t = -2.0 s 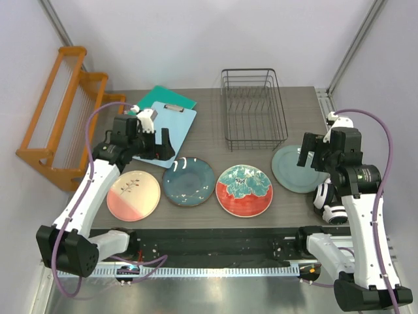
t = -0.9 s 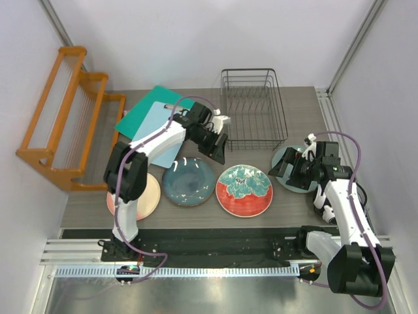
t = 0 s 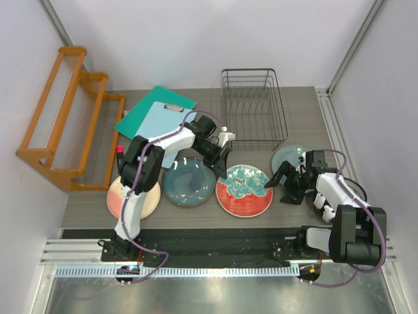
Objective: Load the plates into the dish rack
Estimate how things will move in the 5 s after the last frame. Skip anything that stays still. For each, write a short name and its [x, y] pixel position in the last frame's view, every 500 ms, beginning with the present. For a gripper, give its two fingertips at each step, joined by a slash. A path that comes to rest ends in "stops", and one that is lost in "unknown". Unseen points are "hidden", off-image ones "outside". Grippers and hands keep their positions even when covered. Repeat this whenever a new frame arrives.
red and teal floral plate: [244, 191] [249, 195] [245, 194] [239, 193] [236, 190] [245, 189] [240, 176] [239, 163] [238, 159] [241, 164] [246, 162]
robot's left gripper: [222, 175]/[227, 178] [230, 177]/[230, 177] [230, 176]/[233, 177] [232, 178]/[233, 179] [231, 179]/[234, 181] [219, 164]/[227, 167] [198, 164]/[207, 164] [211, 163]/[217, 163] [218, 161]/[219, 161] [222, 165]/[222, 165] [217, 164]/[222, 161]
robot's right gripper: [266, 186]/[280, 200] [261, 184]/[272, 199] [257, 190]/[267, 200] [255, 194]/[263, 200] [257, 193]/[258, 194] [267, 188]/[268, 189] [265, 175]/[265, 176] [262, 165]/[262, 165] [260, 161]/[261, 162] [254, 162]/[258, 165] [259, 162]/[260, 163]

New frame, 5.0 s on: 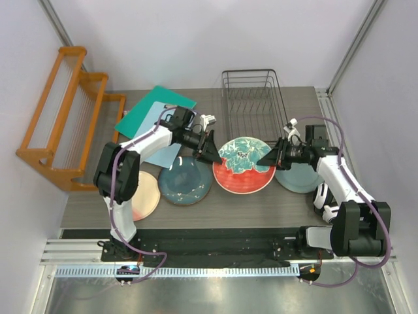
red and teal floral plate: [244, 166] [277, 94] [281, 86] [272, 83] [267, 87] stops
dark blue plate: [185, 181] [185, 181] [185, 181] [185, 181] [185, 181] [185, 181] [185, 181] [185, 181] [197, 182] [214, 182] [220, 183]
robot's left gripper: [217, 164]/[222, 161] [166, 125]/[178, 126] [152, 138]/[168, 140] [154, 138]/[169, 140] [153, 140]/[169, 142] [145, 145]/[162, 147] [137, 167]/[153, 167] [147, 173]/[161, 173] [155, 178]/[167, 177] [180, 184]/[190, 183] [196, 179]/[201, 178]
robot's right gripper: [259, 162]/[260, 163] [292, 86]/[294, 86] [287, 85]/[290, 86] [279, 78]/[281, 78] [267, 81]/[277, 79] [269, 83]/[289, 79] [211, 167]/[217, 160] [201, 185]/[206, 178] [209, 187]/[214, 180] [228, 196]/[236, 186] [241, 182]/[255, 180]

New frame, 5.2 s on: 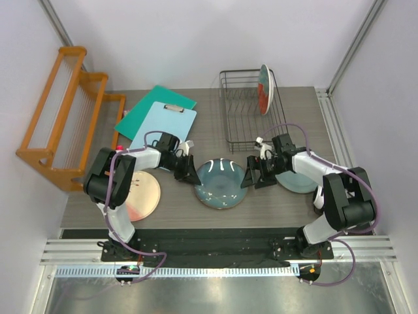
dark blue plate: [221, 184] [222, 194] [225, 197] [227, 194] [231, 147] [237, 85] [244, 73] hidden hidden hidden hidden
robot's left gripper: [199, 184]/[200, 183] [201, 191]/[201, 191] [204, 193]/[204, 193] [198, 190]/[202, 189] [167, 139]/[176, 142] [156, 137]/[168, 138] [157, 146]/[168, 146] [159, 144]/[170, 145] [159, 146]/[170, 146] stops
robot's right gripper: [241, 186]/[254, 187] [240, 188]/[249, 193] [237, 190]/[243, 195] [243, 195]/[244, 195] [247, 145]/[248, 145] [258, 79]/[259, 79] [252, 73]/[254, 73] [261, 72]/[263, 72] [261, 78]/[263, 78] [262, 81]/[263, 81] [256, 90]/[263, 89]

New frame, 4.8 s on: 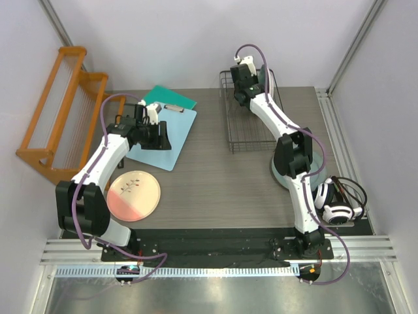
cream and pink plate: [133, 196] [133, 196] [133, 196] [133, 196] [133, 196] [162, 194] [198, 191] [215, 190] stops
robot's left gripper: [160, 147]/[171, 147] [147, 152]/[159, 154] [100, 166]/[124, 169] [75, 168]/[104, 164] [73, 165]/[102, 156] [95, 165]/[122, 162] [154, 171]/[171, 169] [182, 178]/[190, 174] [189, 191]/[193, 188] [192, 193]/[193, 193] [192, 194]/[197, 192]
robot's right gripper: [258, 91]/[260, 90] [248, 92]/[266, 87] [191, 149]/[199, 140] [155, 185]/[157, 180] [152, 194]/[154, 189] [182, 196]/[185, 191] [231, 194]/[235, 186] [241, 184]/[251, 181] [235, 186]/[244, 189] [229, 185]/[235, 190] [230, 189]/[231, 189]

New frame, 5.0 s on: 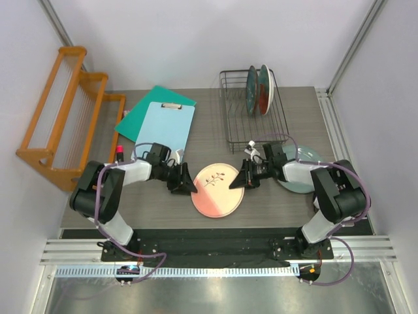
cream and pink plate: [217, 190] [217, 117] [228, 81] [238, 69] hidden [247, 85] [248, 91] stops
robot's left gripper: [190, 193]/[196, 190] [144, 133]/[164, 133] [144, 131]/[163, 131] [148, 134]/[166, 135] [149, 134]/[168, 135] [150, 133]/[168, 134] [149, 135]/[168, 135] [148, 138]/[167, 137] [150, 146]/[168, 143] stops
robot's right gripper: [231, 188]/[232, 189] [230, 117]/[233, 116] [234, 73]/[238, 73] [241, 71]/[244, 71] [245, 73]/[248, 73] [245, 85]/[248, 84] [240, 90]/[252, 87] [257, 110]/[275, 102] [289, 177]/[293, 170] [289, 182]/[290, 181] [277, 183]/[277, 182]

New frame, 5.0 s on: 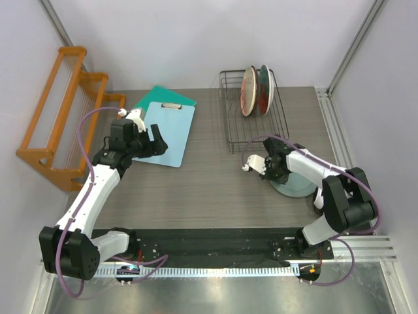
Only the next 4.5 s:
grey-green plate: [294, 173] [259, 190] [232, 192] [220, 192] [220, 192] [222, 192] [224, 192] [225, 171] [227, 123] [236, 72]
robot's left gripper: [148, 148]/[166, 145] [138, 159]/[157, 153] [133, 173]/[152, 163] [169, 193]/[180, 184] [191, 192]/[198, 188] [199, 192]/[199, 192] [201, 192]/[201, 191] [195, 190]/[201, 186] [167, 124]/[176, 123] [166, 139]/[176, 137]
robot's right gripper: [279, 183]/[279, 182] [239, 190]/[239, 188] [204, 188]/[205, 181] [242, 180]/[253, 176] [246, 190]/[255, 194] [239, 190]/[244, 197] [238, 192]/[241, 195] [242, 190]/[242, 190] [246, 125]/[247, 125] [250, 81]/[252, 81]

